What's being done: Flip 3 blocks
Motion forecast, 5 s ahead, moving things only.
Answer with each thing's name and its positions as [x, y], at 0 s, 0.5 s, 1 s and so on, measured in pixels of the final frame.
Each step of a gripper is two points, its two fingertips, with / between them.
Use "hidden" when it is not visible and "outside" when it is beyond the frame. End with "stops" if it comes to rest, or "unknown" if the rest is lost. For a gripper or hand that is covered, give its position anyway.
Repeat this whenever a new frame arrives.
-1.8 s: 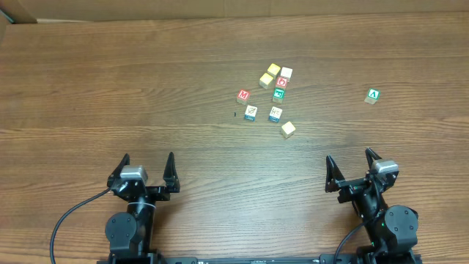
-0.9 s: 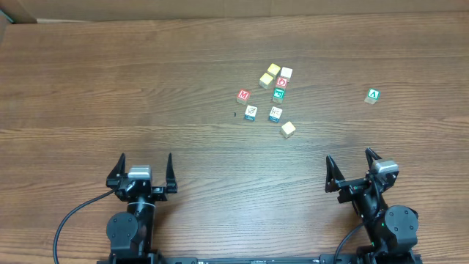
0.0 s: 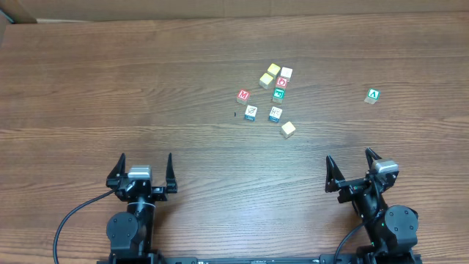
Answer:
robot's left gripper: [127, 155]/[168, 155] [127, 155]/[168, 155] [127, 155]/[168, 155] [127, 155]/[168, 155] [127, 155]/[168, 155] [127, 155]/[168, 155] [123, 153]/[165, 153] [110, 148]/[159, 152] [127, 129]/[172, 135] [168, 118]/[187, 115] [183, 133]/[183, 133]

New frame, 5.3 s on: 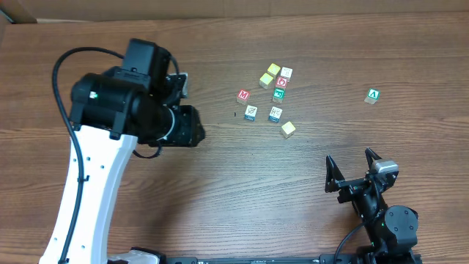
robot's left gripper: [182, 136]/[202, 135] [172, 132]/[215, 130] stops
robot's right gripper: [328, 157]/[365, 150] [328, 157]/[365, 150] [328, 157]/[365, 150] [328, 157]/[365, 150] [324, 159]/[360, 150] [333, 156]/[371, 146] [337, 125]/[377, 123] [323, 117]/[361, 122] [337, 107]/[338, 108] [334, 91]/[335, 92] [327, 85]/[344, 88]

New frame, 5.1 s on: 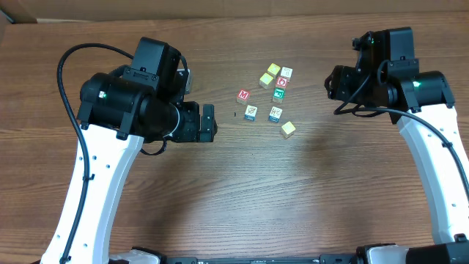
robot's right gripper: [326, 84]/[345, 87] [320, 86]/[343, 90] [317, 85]/[340, 90] [304, 103]/[323, 107] [291, 125]/[309, 122] [284, 126]/[301, 120] [282, 128]/[298, 121] [283, 130]/[296, 125] stops

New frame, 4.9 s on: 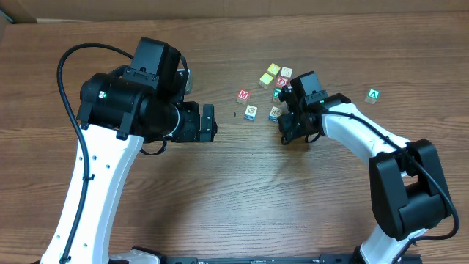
pale yellow block: hidden hidden hidden [300, 162] hidden [292, 172] [293, 173] [295, 176] [290, 188] stops
robot's right gripper: [281, 131]/[296, 125] [285, 134]/[294, 130] [292, 149]/[302, 147] [290, 170]/[301, 170] [287, 182]/[301, 182] [285, 168]/[301, 168] [286, 172]/[299, 172] [290, 176]/[301, 177] [285, 188]/[296, 187] [281, 188]/[300, 188] [280, 139]/[306, 142]

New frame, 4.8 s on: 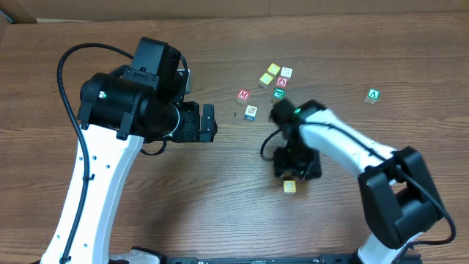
robot's left gripper: [171, 132]/[214, 130] [171, 131]/[214, 129] [171, 132]/[214, 130] [171, 132]/[214, 130] [171, 132]/[214, 130] [171, 132]/[214, 130] [171, 132]/[214, 130] [171, 131]/[214, 129] [184, 106]/[214, 106] [204, 105]/[224, 105] [221, 91]/[237, 91]
robot's right gripper: [282, 178]/[306, 178] [260, 105]/[293, 113] [311, 92]/[340, 111] [318, 90]/[346, 110] [318, 90]/[346, 110] [318, 90]/[346, 110] [318, 90]/[346, 110] [318, 90]/[346, 110] [318, 103]/[336, 117] [293, 111]/[313, 121] [272, 108]/[293, 117]

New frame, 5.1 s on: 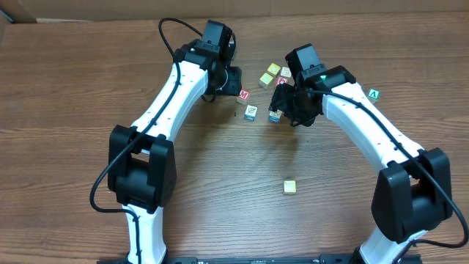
red M block: [243, 96] [243, 96] [243, 96] [235, 109] [230, 107] [225, 105] [218, 117] [221, 125] [219, 126] [217, 126] [215, 127]
white and blue block: [275, 114] [275, 114] [275, 114] [275, 114] [276, 115] [276, 116] [289, 144] [298, 153] [288, 166] [278, 179] [270, 189]
robot's left gripper: [223, 87]/[239, 87] [236, 85]/[249, 86] [239, 93]/[249, 94] [234, 105]/[240, 106] [225, 96]/[231, 97] [223, 101]/[230, 101] [216, 112]/[223, 112] [220, 121]/[227, 121] [213, 122]/[222, 123] stops
robot's right gripper: [273, 107]/[293, 116] [274, 111]/[293, 119] [275, 111]/[293, 119] [270, 106]/[295, 117] [268, 108]/[284, 116] [272, 116]/[280, 120] [286, 145]/[294, 147] [293, 154]/[302, 156] [269, 179]/[278, 179] [270, 186]/[281, 187] [268, 187]/[283, 187]

